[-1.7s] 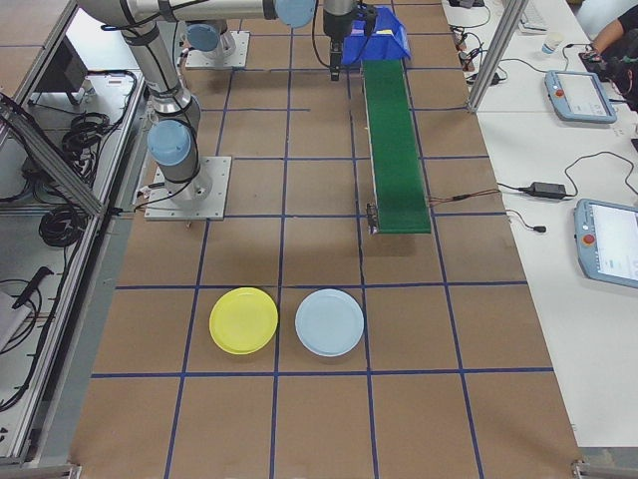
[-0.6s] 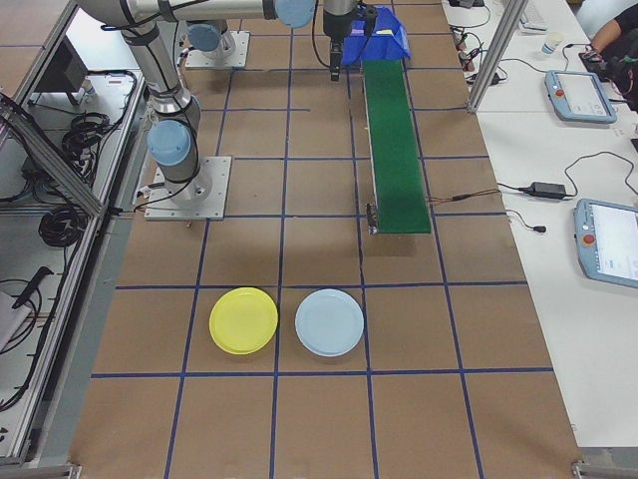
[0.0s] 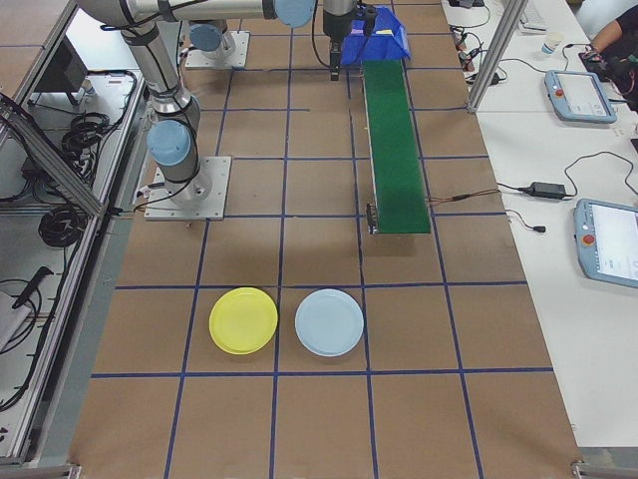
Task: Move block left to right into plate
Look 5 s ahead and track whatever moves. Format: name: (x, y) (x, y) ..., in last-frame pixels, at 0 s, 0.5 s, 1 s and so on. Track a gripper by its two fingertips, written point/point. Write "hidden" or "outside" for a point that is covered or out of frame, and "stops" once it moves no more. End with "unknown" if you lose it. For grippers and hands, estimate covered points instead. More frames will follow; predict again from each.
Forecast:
robot's left gripper: outside outside/(364, 11) (367, 23)/(367, 35) (360, 39)/(360, 48) (359, 47)/(359, 49) (364, 31)/(364, 32) (367, 10)/(367, 12) (373, 28)/(373, 30) (384, 52)/(384, 55) (384, 52)/(384, 65) (383, 46)/(384, 59)

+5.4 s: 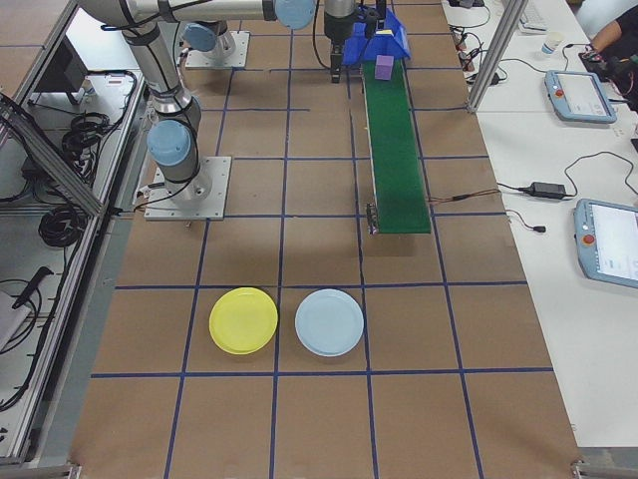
purple block: (384, 67) (385, 72) (385, 77) (386, 83) (387, 89) (388, 94) (389, 100) (390, 106) (390, 110) (391, 119) (391, 127)
robot's left gripper: (383, 23)/(383, 35) (392, 20)/(393, 32) (399, 30)/(401, 42) (392, 38)/(397, 50) (390, 47)/(392, 52) (390, 43)/(391, 46) (382, 16)/(383, 19) (377, 15)/(377, 19) (381, 54)/(382, 58) (387, 63)/(387, 68) (384, 59)/(384, 73)
robot's right gripper: (336, 66)/(332, 85) (336, 66)/(332, 85) (336, 66)/(332, 86) (336, 65)/(333, 85) (337, 65)/(333, 85) (337, 64)/(334, 83) (338, 68)/(335, 88) (349, 94)/(350, 117) (356, 113)/(357, 139) (367, 133)/(361, 159) (385, 154)/(380, 180)

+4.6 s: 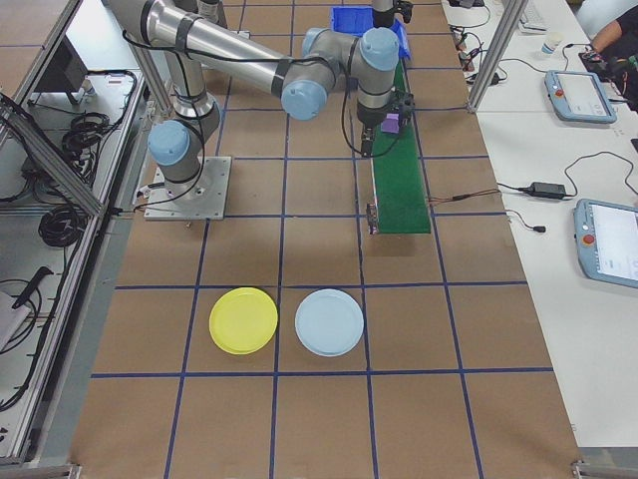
purple block: (391, 121) (392, 128) (392, 134) (394, 141) (395, 149) (397, 154) (398, 159) (399, 164) (390, 202) (378, 249) (356, 287)
yellow block: hidden hidden (379, 71) (379, 74) (380, 79) (381, 85) (382, 90) (383, 96) (384, 102) (384, 109) (385, 116)
robot's left gripper: (386, 64)/(386, 69) (384, 60)/(384, 73) (385, 51)/(385, 64) (371, 1)/(372, 14) outside outside outside outside outside outside outside
robot's right gripper: (368, 137)/(362, 162) (388, 155)/(385, 181) (402, 148)/(398, 176) (401, 137)/(396, 164) (398, 142)/(393, 168) (398, 143)/(392, 169) (400, 149)/(396, 172) (399, 164)/(398, 174) (399, 186)/(398, 196) (382, 244)/(382, 255) (334, 309)/(334, 323)

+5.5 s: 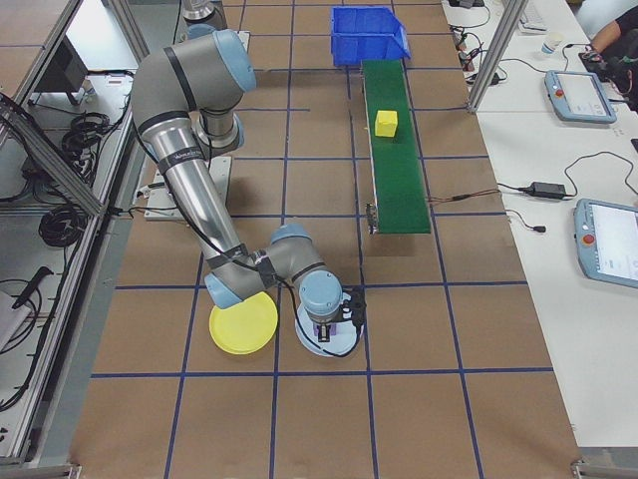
yellow block: (386, 123) (387, 130) (388, 137) (388, 144) (389, 151) (390, 158) (391, 165) (388, 183) (383, 207) (370, 234) (311, 273)
robot's right gripper: (315, 311)/(315, 347) (321, 305)/(321, 341) (357, 255)/(358, 288) (387, 192)/(385, 220) (393, 152)/(389, 178) (393, 146)/(389, 173) (393, 155)/(389, 179) (391, 166)/(389, 180) (392, 182)/(391, 196) (366, 232)/(366, 248) (305, 267)/(305, 286)

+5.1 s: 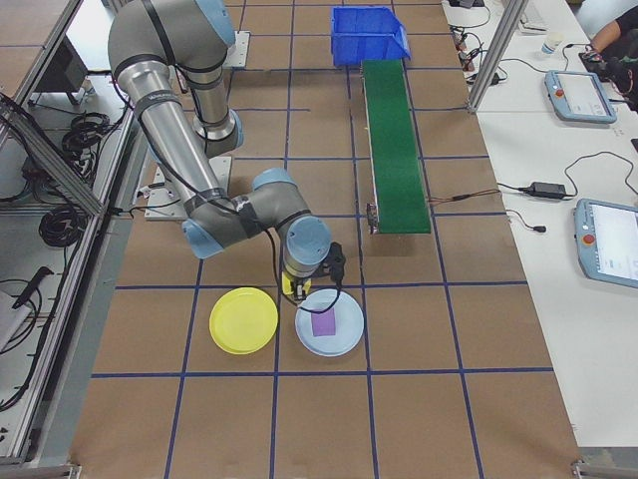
yellow block: (296, 283) (275, 296) (254, 309) (243, 315) stops
robot's right gripper: (287, 276)/(287, 295) (239, 307)/(237, 324) (226, 307)/(224, 341) (234, 307)/(231, 342) (258, 299)/(255, 336) (311, 221)/(307, 255) (333, 124)/(331, 150) (332, 68)/(327, 88) (340, 42)/(334, 61) (341, 47)/(336, 67) (338, 50)/(334, 70)

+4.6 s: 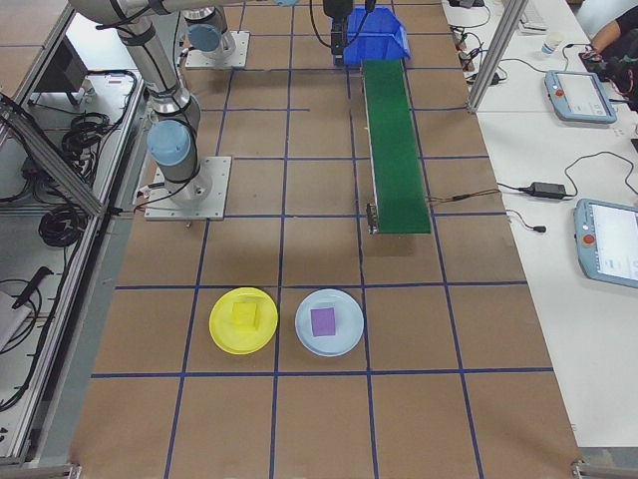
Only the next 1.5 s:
robot's right gripper: (341, 48)/(336, 67) (337, 51)/(333, 70) (327, 51)/(323, 71) (327, 51)/(323, 71)

